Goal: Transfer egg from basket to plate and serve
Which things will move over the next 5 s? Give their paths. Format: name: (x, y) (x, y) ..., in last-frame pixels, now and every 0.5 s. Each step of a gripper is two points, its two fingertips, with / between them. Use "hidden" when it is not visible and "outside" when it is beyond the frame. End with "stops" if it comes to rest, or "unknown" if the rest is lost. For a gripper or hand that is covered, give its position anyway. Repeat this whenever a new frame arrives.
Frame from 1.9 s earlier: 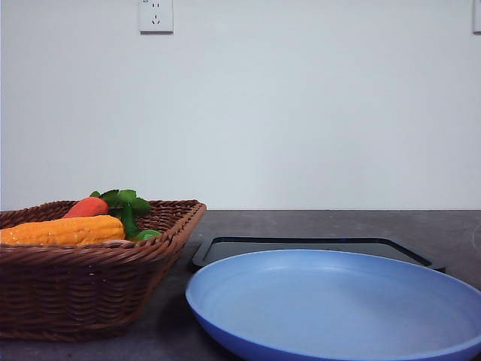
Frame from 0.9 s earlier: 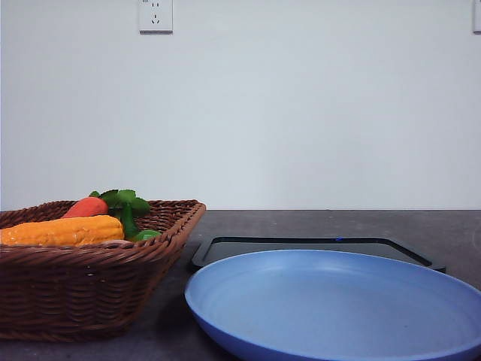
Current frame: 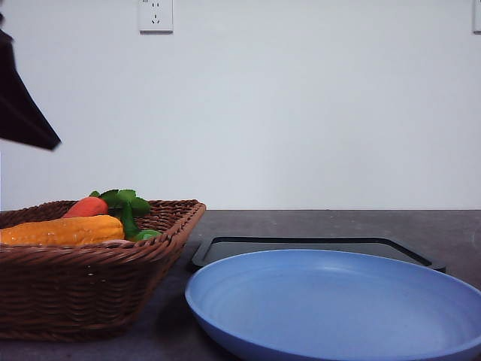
blue plate: (339, 309) (347, 296) (360, 275) (373, 253) (387, 222) (390, 216) (390, 216) (390, 221) (390, 228) (391, 241) (396, 267)
brown egg: (111, 269) (111, 269) (111, 269) (111, 269) (111, 269) hidden (69, 254) (159, 230) (272, 200) (341, 195) (345, 232)
left gripper: (59, 142)/(53, 148) (91, 157)/(66, 185) (107, 163)/(72, 197) (124, 169)/(79, 209) (132, 213)/(87, 244) (123, 270)/(91, 279) (108, 270)/(63, 273) (198, 241)/(152, 242) (314, 208)/(271, 207) (383, 179)/(339, 181) (381, 153)/(330, 163)
right gripper: outside (473, 216)/(479, 241) (475, 221)/(479, 241) (476, 226)/(479, 242) outside outside outside outside outside outside outside

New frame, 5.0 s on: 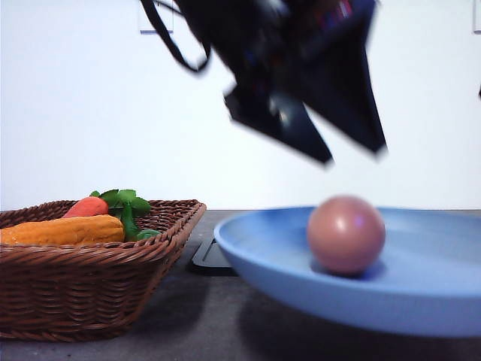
blue plate: (397, 269) (344, 229) (330, 230) (320, 238) stops
brown egg: (346, 235) (301, 221) (299, 226) (305, 235) (307, 239) stops
left gripper: (381, 151)/(329, 162) outside outside outside outside outside outside (3, 56)/(1, 62) outside outside outside
right gripper: outside (412, 222)/(418, 229) (399, 222)/(411, 231) (384, 221)/(403, 233) (406, 181)/(424, 194) (409, 144)/(422, 154) (413, 107)/(419, 115) (415, 87)/(418, 93) (417, 101)/(420, 108) (419, 115)/(422, 122) (419, 115)/(422, 122)

